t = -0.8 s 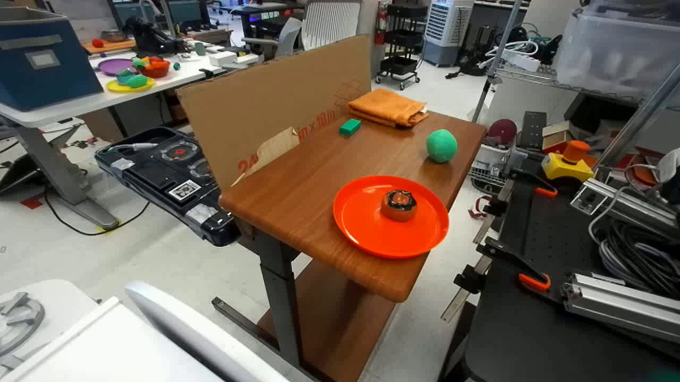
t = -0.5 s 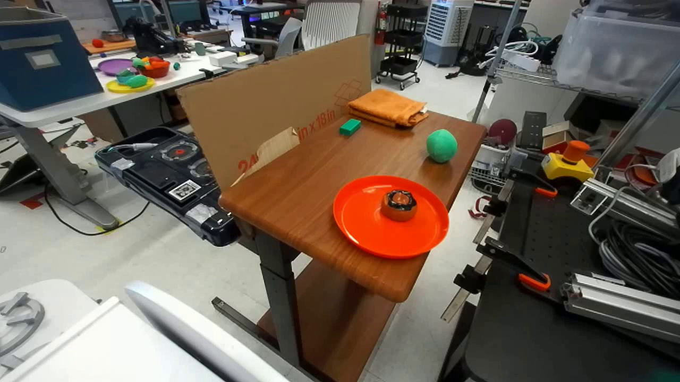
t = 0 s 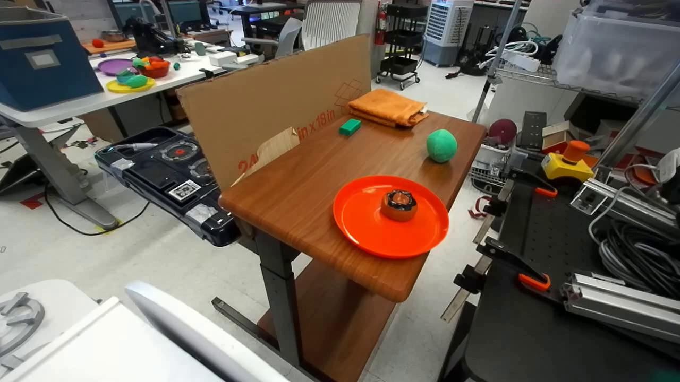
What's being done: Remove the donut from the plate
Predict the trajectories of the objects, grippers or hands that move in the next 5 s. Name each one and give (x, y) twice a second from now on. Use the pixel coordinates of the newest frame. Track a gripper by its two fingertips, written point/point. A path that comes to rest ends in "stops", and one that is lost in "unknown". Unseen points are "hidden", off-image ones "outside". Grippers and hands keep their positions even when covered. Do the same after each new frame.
chocolate-topped toy donut: (399, 205) (399, 205) (399, 205) (399, 205) (399, 205) (399, 205) (399, 205) (395, 204) (383, 173) (365, 134) (350, 125)
gripper: outside outside outside/(524, 14) (468, 58)/(454, 92) (425, 110)/(412, 143) (412, 156)/(398, 190) (410, 181)/(398, 217) (398, 195)/(389, 221) (388, 177)/(377, 202) (368, 103)/(349, 118) (360, 123)/(342, 137)

